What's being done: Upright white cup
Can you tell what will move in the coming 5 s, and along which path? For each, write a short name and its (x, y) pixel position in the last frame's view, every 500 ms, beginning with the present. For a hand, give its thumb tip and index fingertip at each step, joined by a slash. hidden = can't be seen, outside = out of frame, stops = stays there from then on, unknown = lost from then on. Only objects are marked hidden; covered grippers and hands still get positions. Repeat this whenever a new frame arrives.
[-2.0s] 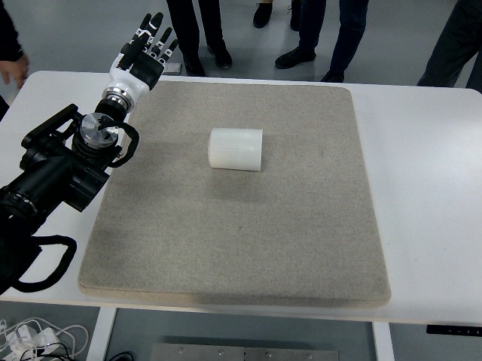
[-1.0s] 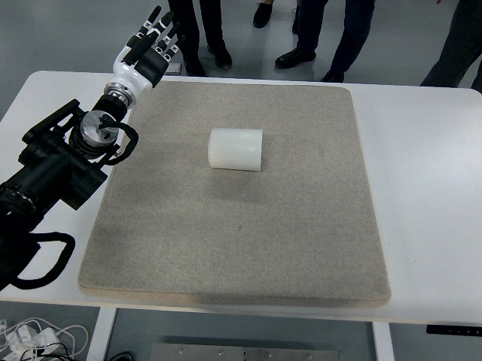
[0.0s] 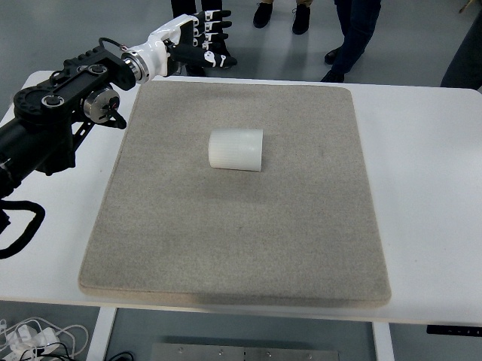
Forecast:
white cup: (236, 150) (236, 150) (236, 150) (236, 150) (235, 151) (234, 153) (248, 128) (257, 92) (241, 62) (223, 56) (214, 73)
black and white robot hand: (235, 62)/(229, 13) (245, 119)/(267, 63) (239, 143)/(273, 93) (236, 160)/(272, 115) (239, 172)/(273, 132) (240, 175)/(270, 142) (258, 149)/(283, 113) (269, 104)/(284, 63) (249, 64)/(253, 22) (228, 55)/(225, 11) (218, 75)/(214, 31)

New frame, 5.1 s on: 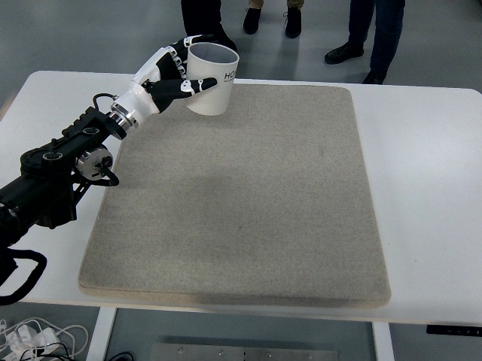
white cup: (212, 78) (213, 107) (215, 115) (219, 124) (220, 124) (221, 125) (215, 126) (217, 126) (213, 127) stops
black and white robot hand: (216, 81)/(213, 37) (220, 112)/(219, 70) (224, 121)/(223, 80) (228, 132)/(228, 91) (230, 132)/(229, 89) (231, 132)/(227, 83) (233, 130)/(229, 80) (236, 123)/(232, 71) (234, 105)/(229, 50) (232, 65)/(221, 20) (208, 23)/(191, 0)

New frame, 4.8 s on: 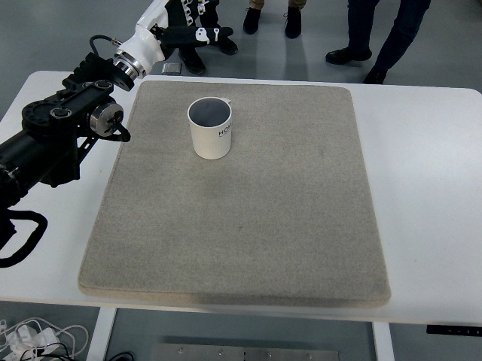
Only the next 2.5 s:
black and white robot hand: (232, 32)/(217, 0) (163, 5)/(143, 0) (128, 7)/(117, 0) (121, 31)/(123, 15) (112, 41)/(121, 20) (103, 31)/(113, 8)

